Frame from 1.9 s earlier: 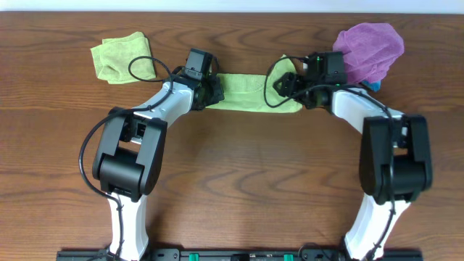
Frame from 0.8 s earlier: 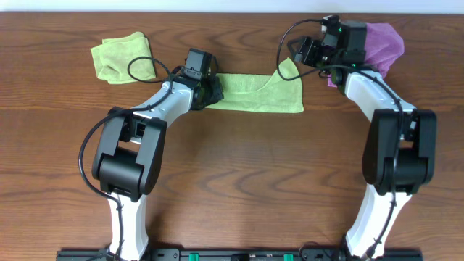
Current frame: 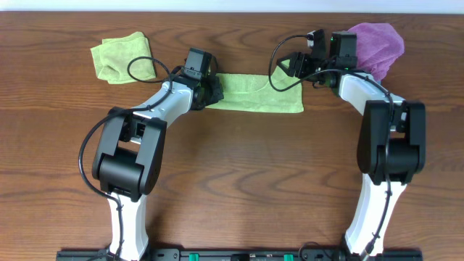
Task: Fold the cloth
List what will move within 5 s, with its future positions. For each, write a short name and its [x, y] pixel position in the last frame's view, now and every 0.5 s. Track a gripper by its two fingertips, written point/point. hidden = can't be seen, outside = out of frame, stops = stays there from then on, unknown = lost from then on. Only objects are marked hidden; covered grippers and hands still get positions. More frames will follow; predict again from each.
light green cloth: [253, 91] [251, 93] [251, 93] [251, 93] [251, 93] [251, 90] [251, 88] [245, 86] [231, 84] [225, 85] [224, 86]
robot's left gripper: [216, 95]/[216, 94] [215, 95]/[216, 94] [215, 94]/[216, 94] [215, 94]/[216, 94] [215, 95]/[216, 94] [215, 95]/[216, 94] [215, 94]/[216, 94] [215, 93]/[215, 92] [213, 92]/[213, 91] [205, 85]/[205, 85] [189, 72]/[190, 72]
robot's right gripper: [277, 62]/[289, 65] [273, 90]/[283, 94] [287, 93]/[299, 95] [293, 96]/[310, 100] [292, 86]/[309, 90] [281, 88]/[295, 91] [286, 88]/[286, 88] [274, 74]/[274, 74] [246, 72]/[246, 72] [237, 75]/[237, 75] [230, 76]/[230, 76]

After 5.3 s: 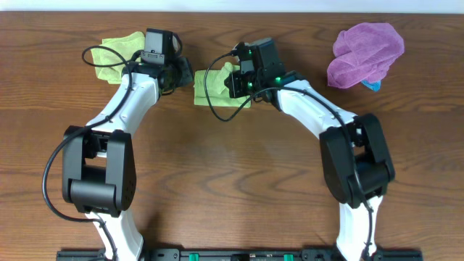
robot's left gripper: [185, 73]/[185, 73] [185, 73]/[185, 73] [179, 72]/[179, 72] [173, 71]/[174, 71] [170, 71]/[171, 71] [167, 75]/[184, 68] [166, 75]/[191, 63] [161, 62]/[185, 49] [171, 77]/[194, 61] [186, 99]/[207, 82] [187, 106]/[206, 87]
robot's right gripper: [225, 83]/[225, 83] [222, 78]/[222, 78] [206, 81]/[216, 79] [184, 81]/[194, 78] [205, 61]/[216, 60] [198, 89]/[210, 88] [202, 85]/[215, 83] [227, 76]/[255, 68] [319, 103]/[356, 97] [330, 157]/[369, 152] [328, 162]/[366, 158]

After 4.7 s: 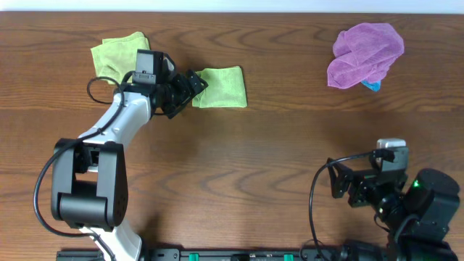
light green cloth: [219, 88] [220, 88] [217, 71] [214, 54] [181, 35] [139, 20] [137, 33] [134, 44] [130, 48] stops
robot's left gripper: [186, 102]/[206, 84] [189, 109]/[207, 90] [205, 100]/[215, 90] [213, 76]/[213, 76] [154, 14]/[154, 14] [127, 15]/[127, 15] [135, 40]/[136, 39] [117, 47]/[118, 47] [110, 59]/[113, 57] [93, 71]/[113, 60] [72, 60]/[103, 46]

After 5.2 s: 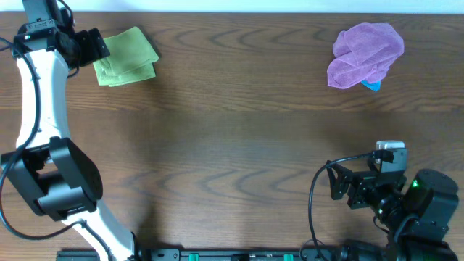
robot's left gripper: [72, 62]/[104, 50] [85, 73]/[120, 62] [90, 107]/[126, 95] [105, 136]/[140, 126] [124, 162]/[158, 158] [117, 185]/[153, 180] [116, 191]/[152, 190] [116, 188]/[153, 188] stops
robot's right gripper: [328, 162]/[365, 159] [328, 162]/[365, 159] [328, 162]/[365, 159] [328, 162]/[365, 159] [328, 162]/[365, 159] [328, 162]/[365, 159] [328, 162]/[365, 159] [328, 162]/[365, 159] [328, 162]/[365, 159] [327, 168]/[364, 165] [320, 178]/[357, 173]

